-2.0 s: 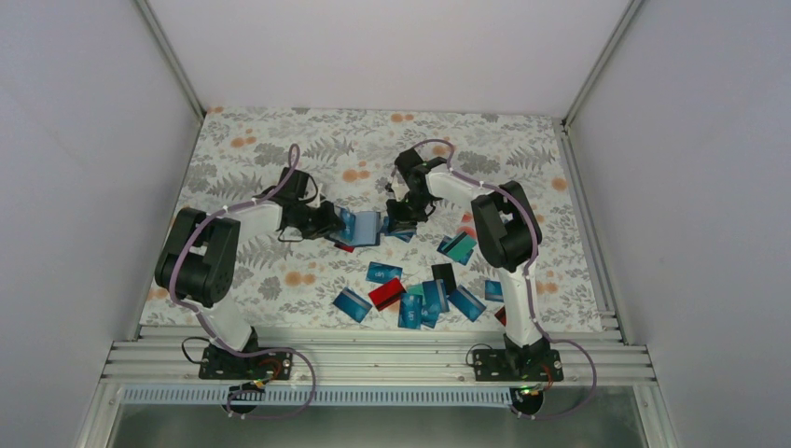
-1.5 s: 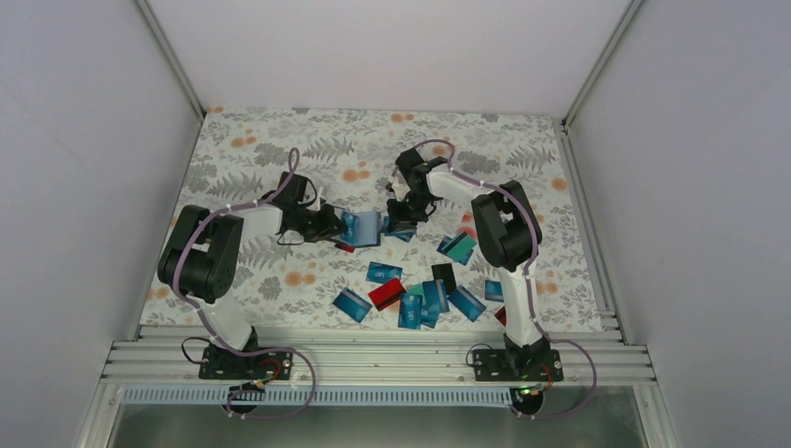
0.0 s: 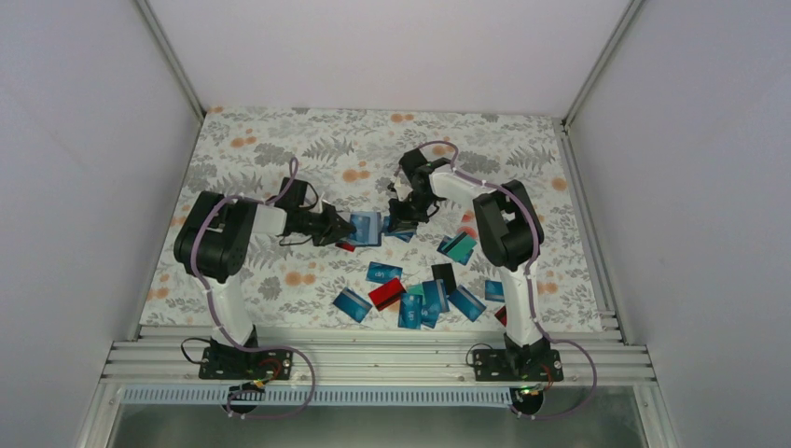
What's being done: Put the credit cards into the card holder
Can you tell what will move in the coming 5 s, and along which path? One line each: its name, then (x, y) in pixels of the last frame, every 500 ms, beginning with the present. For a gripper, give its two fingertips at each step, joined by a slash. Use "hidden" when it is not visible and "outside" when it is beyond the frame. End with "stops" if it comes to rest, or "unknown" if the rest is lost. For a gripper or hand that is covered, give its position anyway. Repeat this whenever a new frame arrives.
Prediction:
blue credit card: (357, 229) (361, 224) (368, 218) (369, 217) (369, 217) (370, 217) (370, 217) (364, 219) (355, 222) stops
robot's left gripper: (355, 231)/(356, 231) (357, 225)/(358, 225) (362, 223)/(365, 219) (358, 222)/(363, 218) (360, 212)/(361, 212) (362, 215)/(362, 214) (365, 215)/(368, 213) (354, 218)/(369, 210) (339, 222)/(370, 211) (336, 207)/(358, 203) (343, 207)/(349, 207)
robot's right gripper: (390, 232)/(392, 232) (390, 232)/(391, 232) (389, 232)/(391, 232) (388, 232)/(390, 232) (387, 232)/(389, 232) (386, 233)/(388, 233) (385, 233)/(387, 233) (385, 233)/(386, 233) (381, 232)/(386, 232) (378, 228)/(390, 228) (364, 216)/(376, 220)

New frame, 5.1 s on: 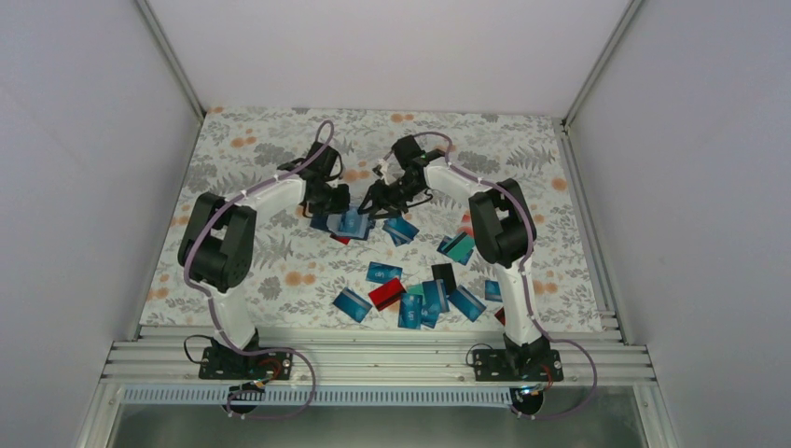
robot's left gripper: (343, 208)/(348, 208) (343, 219)/(343, 219) (342, 220)/(342, 219) (342, 220)/(342, 220) (342, 220)/(343, 220) (342, 220)/(343, 220) (342, 220)/(343, 220) (342, 220)/(343, 220) (341, 219)/(341, 219) (330, 199)/(330, 199) (310, 203)/(310, 203)
robot's right gripper: (360, 212)/(371, 217) (355, 207)/(365, 213) (355, 212)/(366, 218) (355, 217)/(366, 223) (353, 216)/(363, 221) (353, 215)/(364, 219) (354, 217)/(367, 222) (352, 216)/(364, 220) (348, 216)/(360, 220) (338, 208)/(349, 212) (322, 213)/(334, 218)

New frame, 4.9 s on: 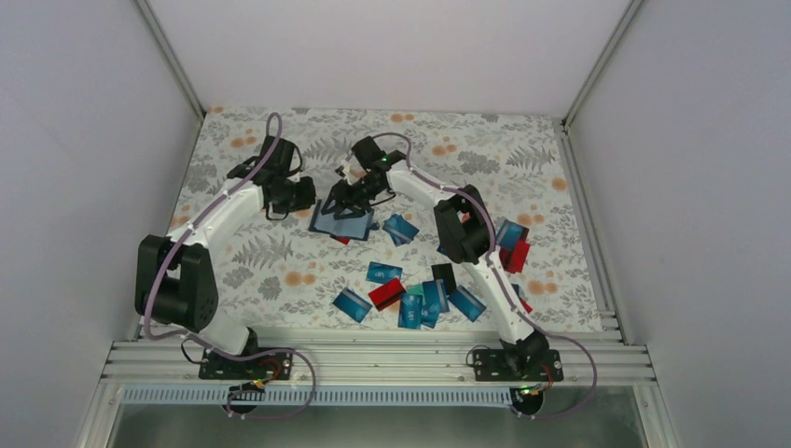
blue credit card: (429, 311) (429, 311) (429, 311) (429, 311) (429, 311) (429, 311) (421, 317) (421, 317) (418, 318) (415, 318) (409, 319)
robot's left gripper: (312, 201)/(312, 201) (307, 217)/(307, 217) (310, 254)/(316, 253) (342, 273)/(354, 274) (377, 282)/(390, 287) (410, 287)/(422, 294) (407, 302)/(418, 311) (404, 295)/(416, 303) (382, 308)/(395, 316) (369, 329)/(382, 335) (379, 342)/(396, 346)
robot's right gripper: (323, 213)/(335, 218) (320, 206)/(333, 211) (361, 223)/(379, 225) (402, 272)/(423, 276) (416, 304)/(438, 310) (425, 318)/(448, 326) (426, 318)/(448, 325) (430, 305)/(450, 312) (422, 298)/(438, 301) (407, 306)/(420, 308) (404, 307)/(417, 310)

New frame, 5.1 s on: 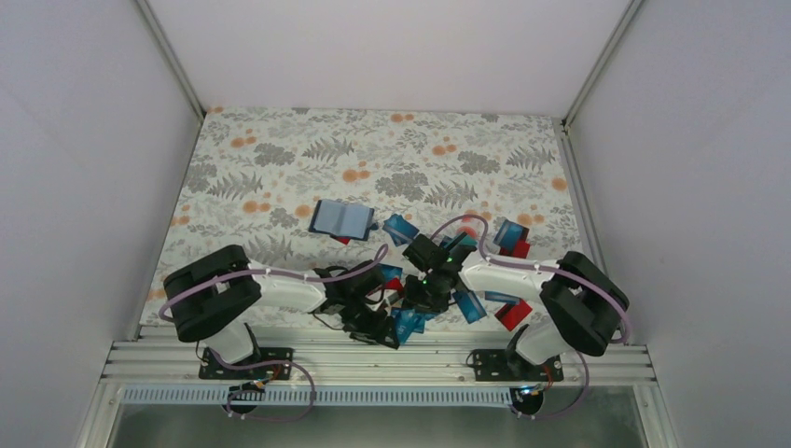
blue credit card: (404, 325) (399, 325) (398, 323) (398, 324) (387, 267) (365, 164) (377, 135) (379, 136) (381, 138) (381, 144) (365, 144)
robot's left gripper: (381, 344)/(397, 347) (384, 343)/(399, 342) (394, 329)/(406, 327) (394, 325)/(395, 325) (386, 270)/(386, 270) (364, 166)/(364, 166) (377, 140)/(377, 140) (380, 125)/(381, 124) (374, 137)/(381, 131) (374, 143)/(378, 141) (366, 142)/(366, 142)
robot's right gripper: (403, 308)/(416, 311) (401, 308)/(414, 311) (399, 309)/(412, 312) (399, 309)/(412, 312) (399, 257)/(424, 265) (390, 178)/(402, 191) (380, 125)/(383, 134) (385, 114)/(385, 115) (386, 132)/(386, 133) (385, 138)/(385, 139) (383, 139)/(387, 150)

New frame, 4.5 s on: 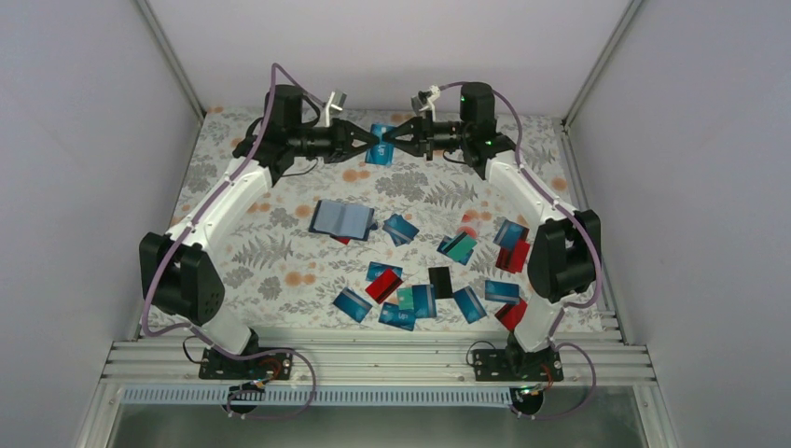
blue credit card: (381, 145) (364, 144) (332, 187) (331, 198) (335, 207) (336, 210) (334, 209) (334, 210) (336, 214) (337, 217) (341, 218)
robot's left gripper: (375, 144)/(377, 141) (360, 142)/(360, 142) (328, 182)/(329, 182) (329, 197)/(329, 197) (333, 204)/(333, 204) (334, 211)/(334, 211) (333, 212)/(333, 212) (331, 205)/(332, 205) (334, 211)/(334, 211) (336, 216)/(336, 216) (340, 216)/(340, 216)
robot's right gripper: (385, 138)/(385, 139) (384, 140)/(389, 152) (371, 192)/(380, 201) (361, 213)/(371, 217) (367, 222)/(372, 224) (370, 227)/(374, 228) stops

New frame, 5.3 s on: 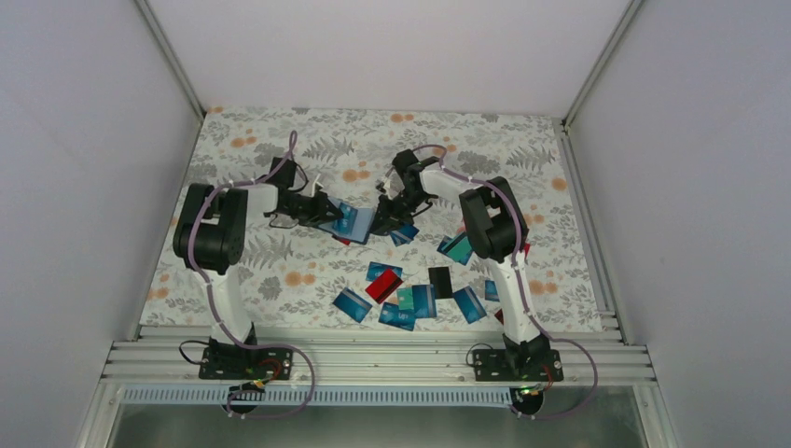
blue credit card: (345, 219) (352, 221) (356, 223) (358, 225) (361, 225) (358, 225) (358, 224) (361, 223) hidden (362, 220) (362, 220)
robot's left gripper: (343, 217)/(343, 217) (351, 218)/(351, 218) (355, 220)/(355, 220) (359, 222)/(364, 220) (361, 222)/(374, 217) (351, 221)/(377, 214) (335, 219)/(367, 215) (336, 236)/(366, 238) (372, 269)/(397, 279) (346, 281)/(375, 293) (349, 294)/(376, 308)
robot's right gripper: (372, 232)/(374, 233) (373, 232)/(376, 233) (373, 232)/(376, 233) (375, 232)/(378, 233) (375, 232)/(378, 233) (376, 230)/(378, 232) (375, 226)/(380, 228) (390, 227)/(397, 229) (417, 274)/(432, 278) (410, 297)/(425, 300) (402, 302)/(418, 305)

